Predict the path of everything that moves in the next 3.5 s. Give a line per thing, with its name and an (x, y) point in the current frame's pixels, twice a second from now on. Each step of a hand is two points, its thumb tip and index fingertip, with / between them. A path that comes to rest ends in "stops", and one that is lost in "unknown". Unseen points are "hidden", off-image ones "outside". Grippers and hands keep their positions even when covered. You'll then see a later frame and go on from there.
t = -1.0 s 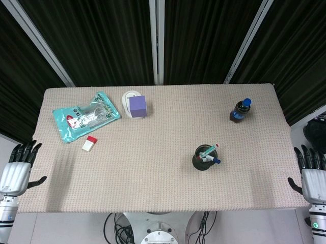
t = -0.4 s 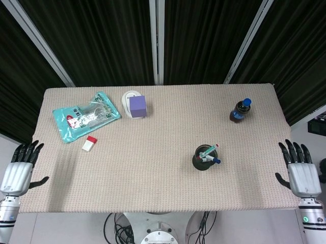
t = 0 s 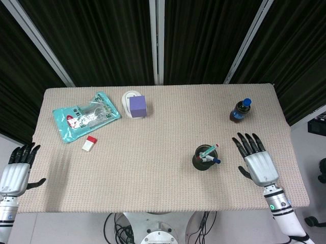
white marker with blue cap: (210, 158) (210, 158) (210, 158) (210, 158) (210, 157) (213, 155) (237, 144) (235, 149)
green marker with red ends: (208, 152) (208, 152) (208, 152) (208, 152) (207, 151) (201, 149) (207, 150) (207, 150)
right robot hand: (239, 167)/(233, 138) (225, 165)/(219, 146) (219, 164)/(216, 152) (216, 163)/(215, 155) (216, 163)/(216, 156) (221, 160)/(220, 155) (244, 151)/(246, 146) (241, 155)/(241, 150)

